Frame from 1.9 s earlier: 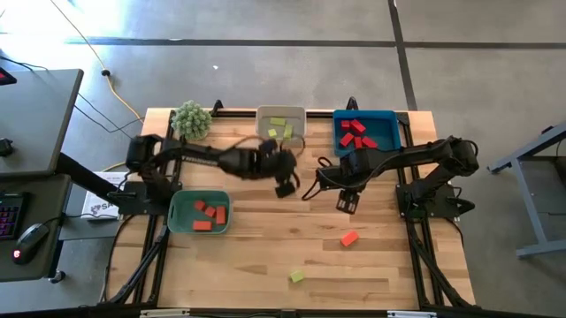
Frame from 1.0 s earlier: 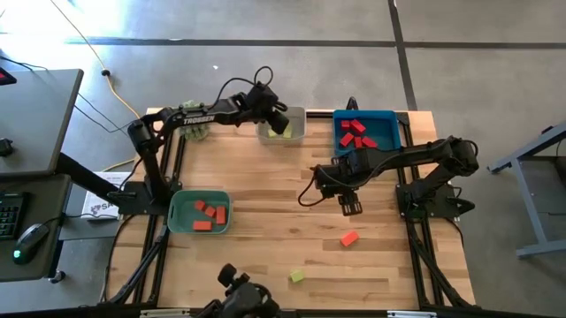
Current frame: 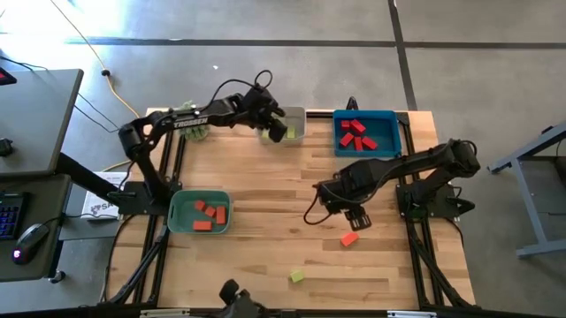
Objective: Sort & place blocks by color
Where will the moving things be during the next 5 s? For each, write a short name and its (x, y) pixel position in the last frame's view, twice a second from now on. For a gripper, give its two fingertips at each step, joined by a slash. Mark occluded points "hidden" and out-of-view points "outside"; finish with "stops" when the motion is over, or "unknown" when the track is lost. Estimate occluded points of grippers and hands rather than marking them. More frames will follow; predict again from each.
orange block: (349, 238) (349, 238) hidden hidden hidden hidden hidden (353, 240) (344, 237) (330, 230) hidden
robot's left gripper: (276, 121)/(283, 127) (266, 144)/(271, 153) (259, 184)/(261, 196) (253, 207)/(253, 220) (253, 207)/(253, 220) (254, 205)/(253, 218) (255, 202)/(254, 215) (257, 193)/(258, 206) (259, 180)/(261, 193) (257, 155)/(260, 167) (249, 139)/(253, 151)
robot's right gripper: (349, 214)/(345, 202) (352, 226)/(346, 214) (353, 243)/(347, 231) (352, 243)/(347, 231) (350, 244)/(345, 233) (349, 247)/(344, 235) (352, 247)/(348, 235) (351, 244)/(348, 238) (343, 243)/(342, 238) (312, 219)/(312, 213) (288, 177)/(289, 171)

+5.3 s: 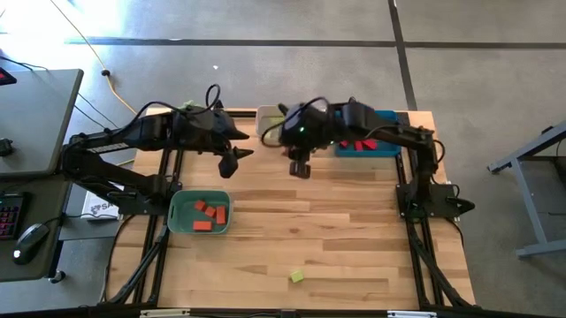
orange block: (287, 154) (280, 144) (277, 140) (271, 138) (267, 137) (266, 135) (261, 142) (239, 170) (225, 188) hidden hidden
robot's left gripper: (250, 138)/(254, 151) (261, 132)/(266, 147) (266, 134)/(270, 151) (269, 134)/(272, 151) (271, 129)/(275, 146) (272, 128)/(275, 142) (270, 139)/(271, 145) (239, 169)/(239, 175) (225, 188)/(225, 195) (214, 201)/(215, 207) (208, 201)/(209, 208)
robot's right gripper: (283, 154)/(284, 148) (276, 145)/(276, 139) (274, 142)/(273, 136) (268, 137)/(267, 130) (265, 138)/(264, 131) (263, 136)/(263, 130) (263, 139)/(264, 127) (266, 144)/(268, 133) (269, 168)/(272, 157) (264, 201)/(269, 190) (270, 242)/(270, 229)

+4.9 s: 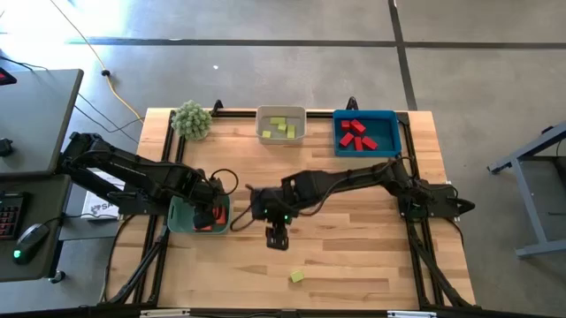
robot's left gripper: (209, 202)/(210, 208) (205, 201)/(208, 209) (207, 210)/(210, 218) (214, 224)/(217, 231) (221, 226)/(222, 235) (228, 215)/(228, 224) (229, 179)/(230, 189) (222, 149)/(224, 159) (227, 118)/(230, 127) (229, 103)/(234, 110) (238, 112)/(243, 117)
robot's right gripper: (268, 234)/(269, 222) (281, 264)/(280, 251) (295, 283)/(292, 269) (298, 283)/(295, 270) (300, 282)/(297, 269) (296, 275)/(295, 269) (282, 246)/(282, 240) (268, 204)/(269, 198) (261, 156)/(262, 151) (279, 120)/(280, 115) (285, 125)/(287, 117)

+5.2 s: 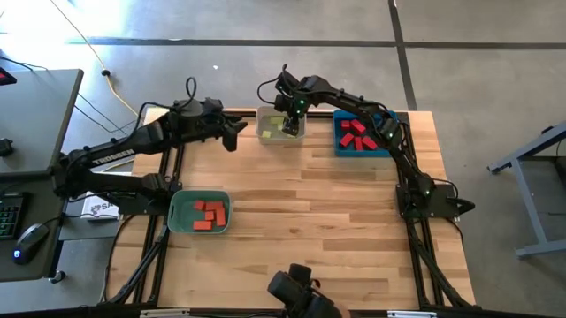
robot's left gripper: (242, 117)/(247, 122) (242, 131)/(245, 136) (227, 141)/(229, 146) (220, 152)/(221, 157) (221, 158)/(222, 162) stops
robot's right gripper: (286, 127)/(289, 117) (279, 115)/(283, 105) (270, 117)/(276, 109) (255, 133)/(260, 123) (270, 125)/(276, 113) (309, 113)/(314, 98) (344, 117)/(348, 102) (360, 134)/(365, 121) (362, 152)/(366, 140) (362, 164)/(364, 154) (356, 176)/(357, 166)

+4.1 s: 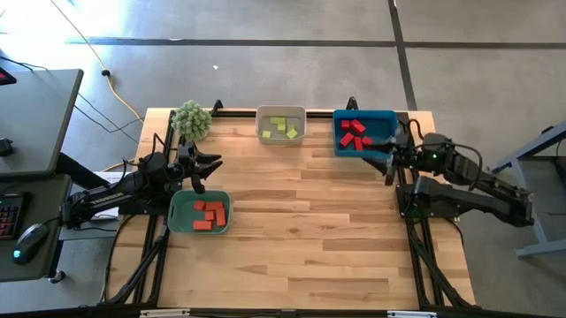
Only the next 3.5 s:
robot's right gripper: (362, 156)/(365, 145) (362, 165)/(364, 155) (355, 178)/(355, 168) (354, 183)/(354, 172) stops

